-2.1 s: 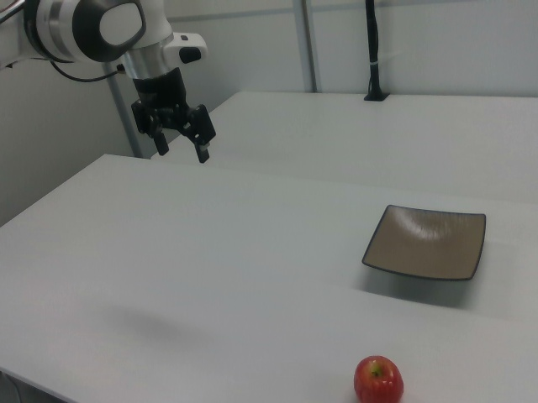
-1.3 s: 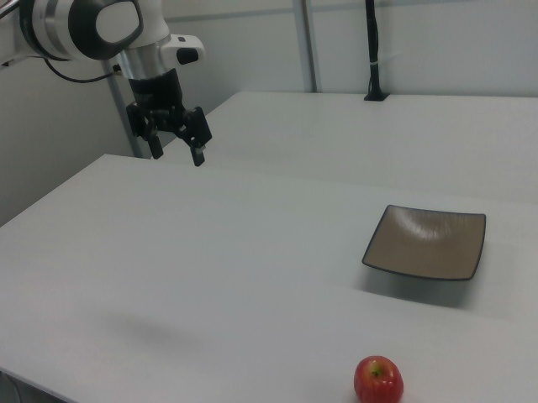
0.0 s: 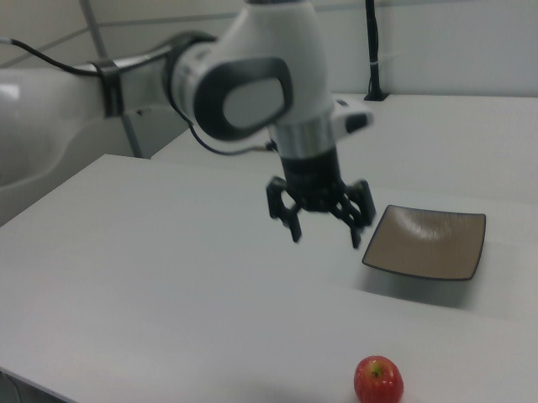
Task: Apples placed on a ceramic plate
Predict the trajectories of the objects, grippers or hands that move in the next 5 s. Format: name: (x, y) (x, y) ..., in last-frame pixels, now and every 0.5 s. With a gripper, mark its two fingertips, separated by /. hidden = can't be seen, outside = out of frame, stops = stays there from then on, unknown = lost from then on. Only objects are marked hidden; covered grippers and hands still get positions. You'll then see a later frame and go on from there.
red apple: (378, 381) (378, 381) (378, 381) (378, 381) (378, 381) (377, 375) (373, 343) (368, 310) (362, 264) (372, 233) (403, 234)
gripper: (355, 243)/(300, 238) (389, 310)/(333, 302) (402, 354)/(346, 345) (409, 377)/(355, 375) (408, 387)/(353, 385) (405, 389)/(357, 387) (404, 389)/(359, 387) (399, 347)/(354, 345) (378, 254)/(335, 253) (390, 231)/(349, 229) (438, 220)/(399, 219)

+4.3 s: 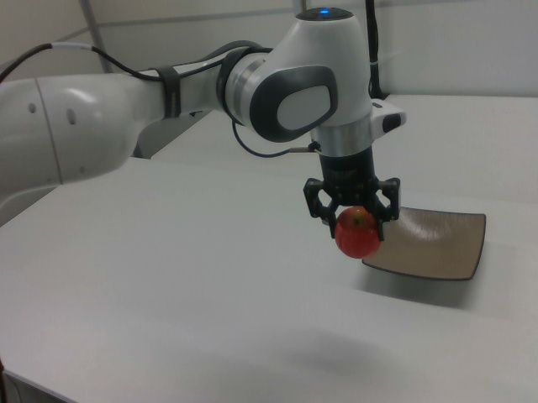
red apple: (358, 233) (389, 234) (421, 235) (427, 237) (425, 241) (423, 244) (425, 243) stops
gripper: (380, 238)/(338, 236) (421, 217)/(381, 216) (449, 233)/(413, 231) (446, 246)/(413, 243) (443, 247)/(411, 242) (443, 245)/(402, 240) (445, 237)/(404, 232) (445, 214)/(404, 212) (403, 150)/(360, 145) (297, 141)/(259, 123) (202, 139)/(169, 121)

